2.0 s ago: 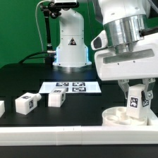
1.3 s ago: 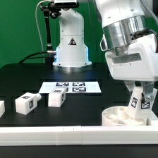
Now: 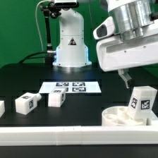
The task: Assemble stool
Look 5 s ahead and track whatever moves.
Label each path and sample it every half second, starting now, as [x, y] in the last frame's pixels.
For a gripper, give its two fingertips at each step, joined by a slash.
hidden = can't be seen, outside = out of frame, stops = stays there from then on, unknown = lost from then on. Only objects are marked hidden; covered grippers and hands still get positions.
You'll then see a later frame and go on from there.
gripper: [134, 88]/outside [132, 89]/outside [133, 90]/outside [140, 91]/[155, 84] [142, 92]/[148, 86] [152, 97]/[144, 92] [149, 98]/[137, 93] [146, 98]/[137, 94] [144, 97]/[138, 95] [139, 97]/[140, 95] [136, 97]/[143, 95]

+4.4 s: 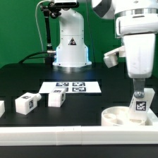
white stool leg: [141, 105] [141, 106] [141, 106] [140, 106] [138, 106] [136, 106] [134, 105] [133, 105] [134, 107] stops
gripper: [139, 97]/[139, 95] [136, 97]/[143, 95] [135, 97]/[146, 95] [131, 98]/[146, 95] [130, 98]/[147, 96] [129, 97]/[145, 95] [129, 96]/[141, 95] [130, 96]/[138, 95] [129, 89]/[146, 88] [127, 85]/[149, 83] [125, 86]/[156, 82]

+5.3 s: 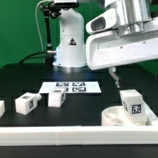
white stool leg: [134, 107] [134, 107] [134, 107] [134, 107] [134, 107] [134, 107] [133, 107] [133, 106] [132, 106] [135, 105] [137, 105]
gripper: [124, 86]/[155, 81] [124, 87]/[153, 81] [126, 87]/[146, 83] [130, 87]/[140, 83] [143, 90]/[135, 86] [145, 95]/[128, 90] [141, 101]/[126, 96] [136, 101]/[128, 97] [133, 100]/[130, 97] [133, 99]/[141, 97] [133, 99]/[144, 97]

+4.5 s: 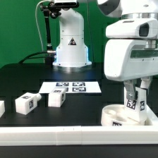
white stool leg: [135, 105] [137, 105] [138, 106] [139, 106] [140, 106] [141, 106] [143, 105] [144, 105] [143, 105] [140, 105] [137, 104]
round white stool seat: [123, 118] [124, 118] [124, 119] [125, 120] [125, 120] [125, 120] [125, 119] [125, 118] [123, 117] [122, 116] [120, 116]
gripper: [133, 99]/[141, 97] [133, 99]/[144, 97] [130, 100]/[146, 98] [132, 99]/[148, 100] [133, 99]/[148, 100] [135, 98]/[148, 101] [139, 98]/[146, 101] [145, 97]/[148, 102] [146, 98]/[142, 102] [149, 97]/[142, 103] [144, 88]/[136, 95]

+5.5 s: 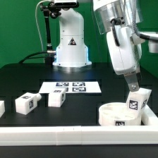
gripper: [137, 82]/[135, 89] [125, 83]/[132, 89] [100, 85]/[112, 90] [80, 89]/[99, 92] [71, 91]/[91, 93] [64, 97]/[92, 98] [50, 97]/[77, 97] [41, 96]/[66, 98] [35, 98]/[59, 99] [39, 98]/[64, 97] [45, 97]/[69, 95]

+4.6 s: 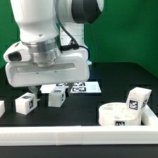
white stool leg: [57, 97] [57, 97] [57, 97] [57, 97] [57, 97] [57, 97] [57, 97] [59, 97] [68, 92] [81, 83] [89, 83]
gripper: [40, 98]/[65, 96] [46, 97]/[69, 95] [44, 97]/[67, 96] [40, 96]/[63, 97] [41, 95]/[63, 96] [45, 96]/[67, 96] [47, 98]/[68, 98] [51, 98]/[64, 99] [52, 98]/[63, 99] [65, 84]/[77, 84] [83, 82]/[96, 81]

